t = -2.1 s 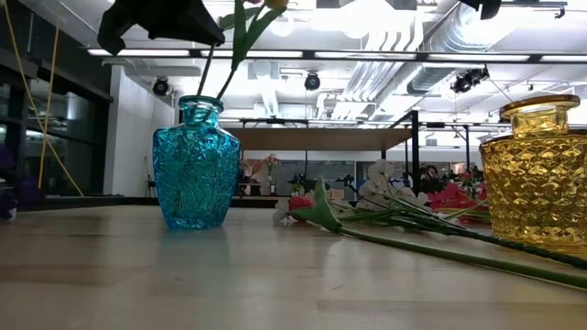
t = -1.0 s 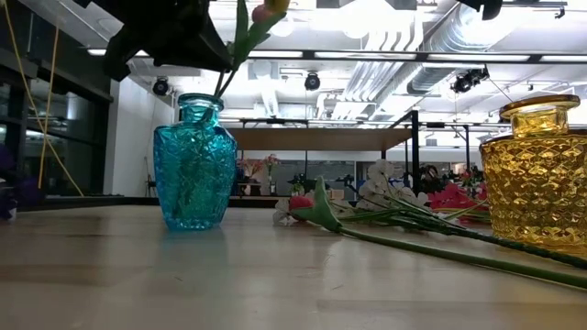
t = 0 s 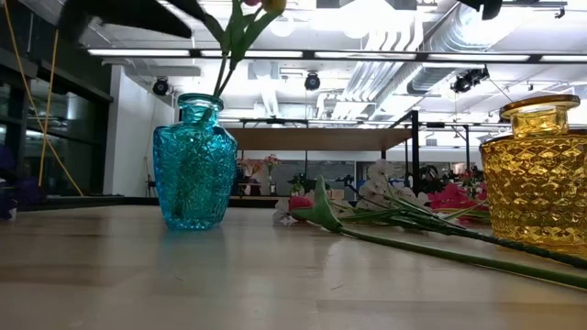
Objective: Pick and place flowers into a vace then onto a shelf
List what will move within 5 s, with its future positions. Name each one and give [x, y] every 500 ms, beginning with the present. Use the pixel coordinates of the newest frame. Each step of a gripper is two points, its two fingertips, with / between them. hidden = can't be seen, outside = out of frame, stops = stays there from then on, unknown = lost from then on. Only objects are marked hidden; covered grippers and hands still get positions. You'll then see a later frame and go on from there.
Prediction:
purple flower bunch: [15, 186] [15, 186] [15, 186] [15, 186] [15, 186] [15, 186] [15, 186] [16, 186] [19, 187] [29, 169] [43, 89]
robot's left gripper: [202, 36]/[217, 19] outside outside outside outside outside outside outside outside outside outside

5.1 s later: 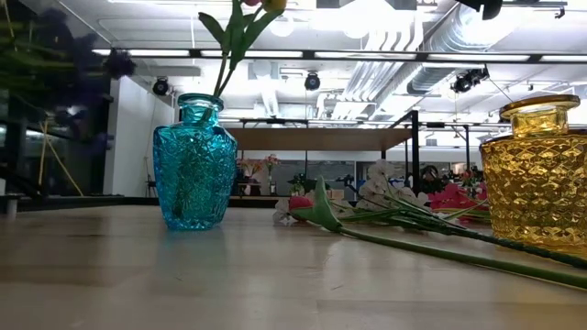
purple flower bunch: [46, 73] hidden hidden hidden [150, 2] hidden hidden hidden [163, 12] [184, 12] [196, 15]
robot's left gripper: outside outside outside outside outside outside outside outside outside [206, 1]/[207, 0] [213, 8]/[214, 7]
robot's right gripper: outside outside outside outside outside outside outside outside outside/[434, 4] outside/[427, 10] outside/[427, 9]

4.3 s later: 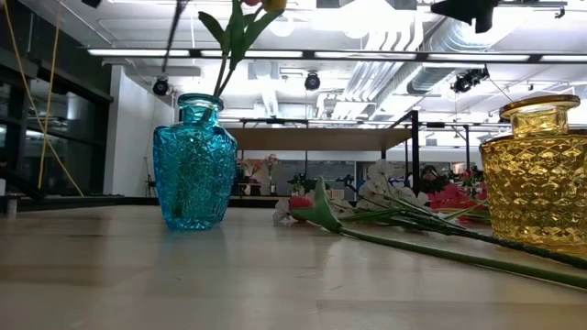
purple flower bunch: [179, 11] [191, 14] [203, 16] [209, 28] [211, 35] [202, 41] [198, 45] [196, 48] [193, 50] [190, 52] [188, 53]
robot's left gripper: outside [207, 1]/outside [215, 12]/[216, 10] [221, 22]/[223, 21] [223, 30]/[226, 28] [214, 31]/[218, 26] [212, 45]/[217, 41] [206, 59]/[216, 51] [198, 64]/[223, 43] outside outside
robot's right gripper: outside/[427, 10] outside/[427, 10] outside/[427, 9] outside/[427, 10] outside/[427, 9] outside/[427, 9] outside/[427, 9] outside/[427, 9] outside/[427, 9] outside/[425, 4] outside

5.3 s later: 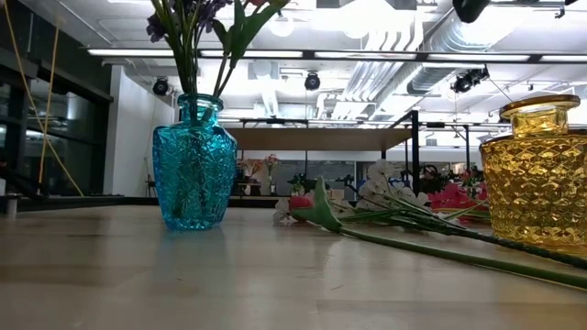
bright pink flower bunch: [470, 204] [470, 204] [470, 204] [470, 204] [470, 204] [470, 204] [470, 204] [471, 204] [472, 203] [475, 200] [468, 180]
robot's right gripper: outside outside outside/[427, 14] [500, 75]/[502, 112] [520, 124]/[535, 152] [528, 174]/[555, 195] [528, 191]/[559, 208] [518, 210]/[551, 225] [518, 220]/[540, 228] [524, 220]/[530, 222] [504, 189]/[505, 190]

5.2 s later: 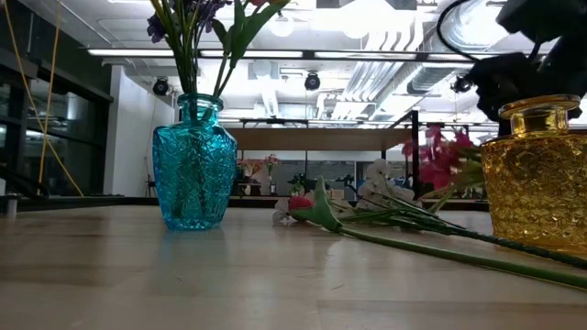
bright pink flower bunch: [462, 167] [449, 93] [442, 30] [460, 13] hidden hidden hidden hidden [218, 11] [231, 20] [224, 23]
robot's right gripper: [492, 168]/[492, 169] [471, 118]/[471, 118] [451, 26]/[451, 27] outside outside outside outside outside outside outside outside

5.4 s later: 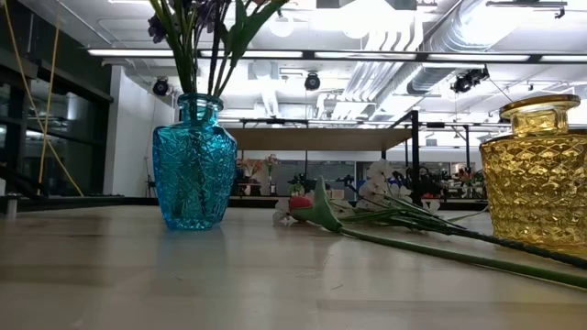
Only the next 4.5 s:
bright pink flower bunch: [218, 26] [216, 32] [213, 39] [213, 45] [209, 50] stops
robot's right gripper: outside outside outside outside outside outside outside outside [414, 52]/[412, 73] [414, 110]/[417, 124]

